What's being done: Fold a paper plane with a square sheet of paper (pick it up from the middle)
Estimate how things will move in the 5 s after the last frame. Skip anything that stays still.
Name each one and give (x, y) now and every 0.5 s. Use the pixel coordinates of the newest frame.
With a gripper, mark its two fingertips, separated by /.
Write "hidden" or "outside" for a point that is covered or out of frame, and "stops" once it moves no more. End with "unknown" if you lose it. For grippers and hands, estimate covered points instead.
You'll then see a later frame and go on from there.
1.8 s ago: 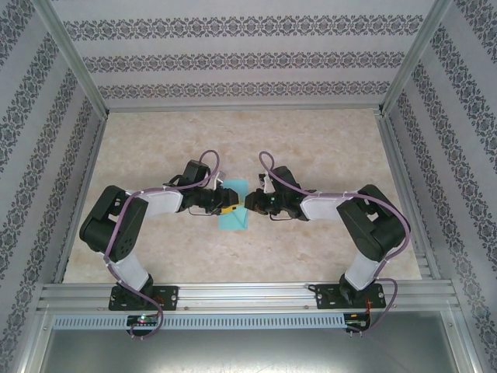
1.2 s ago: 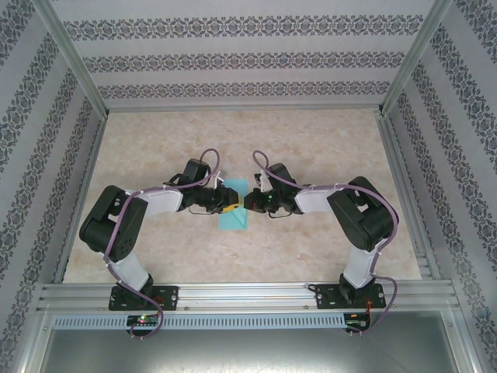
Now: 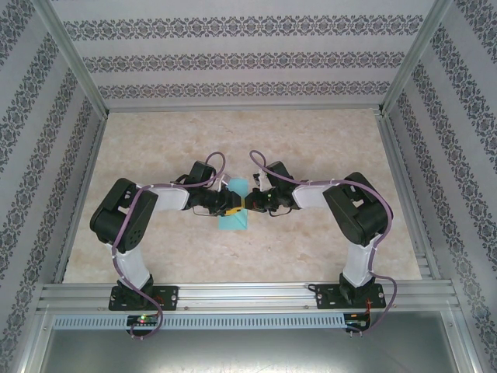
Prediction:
robot's left gripper: (240, 210)/(244, 207) (239, 211)/(242, 209) (239, 211)/(241, 209) (239, 212)/(241, 210) (239, 213)/(241, 211) (238, 213)/(241, 212) (238, 214)/(240, 212) (238, 213)/(240, 212) (236, 208)/(238, 207) (232, 211)/(235, 210) (212, 202)/(214, 201)

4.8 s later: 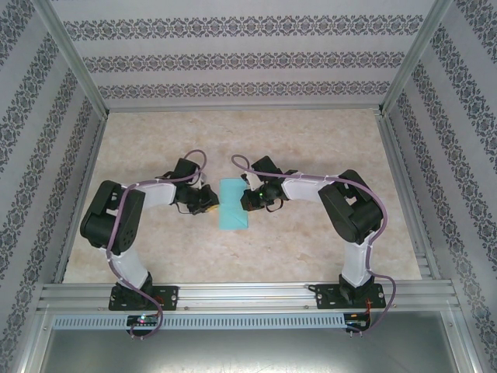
robot's left gripper: (216, 206)/(219, 205) (227, 201)/(228, 201) (225, 207)/(226, 206) (216, 198)/(217, 198) (225, 204)/(226, 204) (216, 199)/(216, 199) (232, 204)/(233, 204) stops
robot's right gripper: (245, 207)/(245, 207) (245, 207)/(245, 207) (245, 208)/(245, 208) (247, 208)/(247, 208) (247, 208)/(247, 208) (247, 208)/(247, 208) (247, 208)/(247, 208) (249, 211)/(250, 211) (237, 220)/(237, 220) stops

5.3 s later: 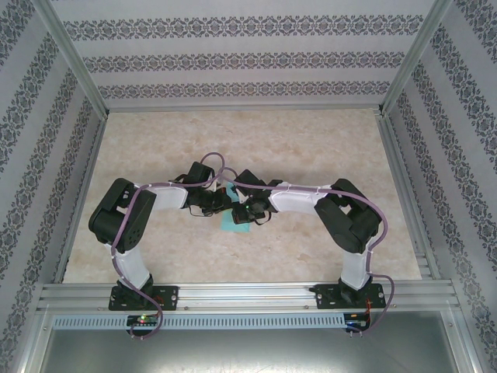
robot's left gripper: (231, 208)/(232, 208) (231, 208)/(232, 208) (231, 208)/(232, 208) (231, 208)/(232, 208) (231, 208)/(232, 207) (234, 210)/(237, 209) (240, 217)/(240, 217) (237, 214)/(238, 214) (221, 199)/(221, 198) (206, 184)/(218, 179) (198, 191)/(218, 183)
robot's right gripper: (237, 219)/(237, 219) (242, 223)/(242, 223) (252, 232)/(252, 232) (240, 220)/(240, 220) (244, 224)/(244, 224) (243, 224)/(243, 224) (243, 225)/(243, 225) (244, 226)/(244, 226) (244, 226)/(244, 226) (240, 211)/(249, 212) (245, 203)/(255, 205)

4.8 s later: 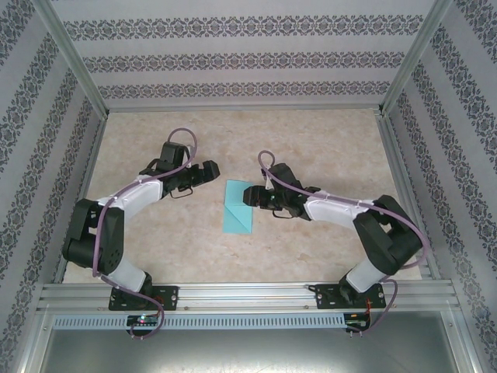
turquoise paper sheet: (238, 207) (238, 207) (238, 207) (238, 207) (239, 206) (238, 203) (227, 191) (210, 174) (209, 171) (220, 181) (228, 188)
robot's left gripper: (195, 180)/(216, 173) (205, 199)/(223, 190) (219, 208)/(233, 200) (232, 212)/(242, 207) (237, 210)/(243, 207) (240, 206)/(240, 205) (223, 176)/(223, 176) (205, 178)/(205, 178) (216, 187)/(216, 187) (225, 193)/(233, 199) (216, 170)/(241, 172)
robot's right gripper: (245, 198)/(257, 200) (242, 206)/(249, 207) (248, 206)/(248, 206) (249, 205)/(250, 205) (248, 204)/(251, 205) (265, 180)/(280, 184) (291, 174)/(313, 181) (300, 179)/(324, 187) (301, 182)/(325, 191) (302, 180)/(325, 192) (284, 170)/(304, 181)

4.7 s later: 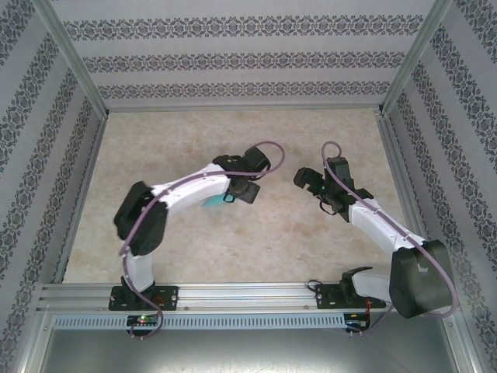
turquoise paper sheet: (225, 186) (229, 188) (229, 190) (232, 199) (240, 206) stops
robot's left gripper: (232, 186)/(248, 194) (186, 185)/(210, 177) (161, 203)/(181, 186) (164, 200)/(184, 184) (177, 198)/(195, 183) (218, 196)/(234, 189) (229, 200)/(243, 195) stops
robot's right gripper: (300, 177)/(322, 189) (251, 170)/(266, 175) (202, 184)/(213, 186) (206, 200)/(218, 199) (221, 221)/(231, 216) (243, 204)/(259, 206) (247, 209)/(259, 215) (244, 217)/(251, 222) (247, 221)/(251, 224) (249, 224)/(250, 224) (240, 213)/(240, 213)

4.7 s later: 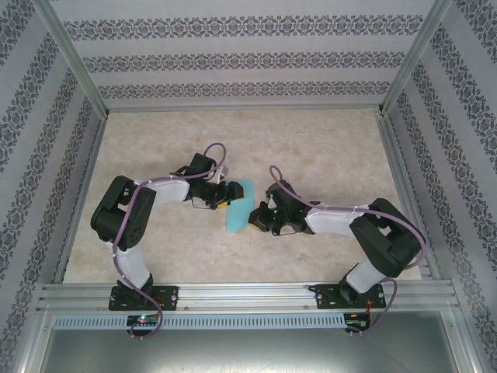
robot's left gripper: (230, 203)/(244, 198) (229, 201)/(242, 196) (230, 196)/(235, 194) (228, 199)/(232, 198) stops
robot's right gripper: (249, 222)/(249, 223) (239, 213)/(239, 213) (237, 213)/(237, 213) (234, 210)/(234, 210) (232, 209)/(233, 209) stops

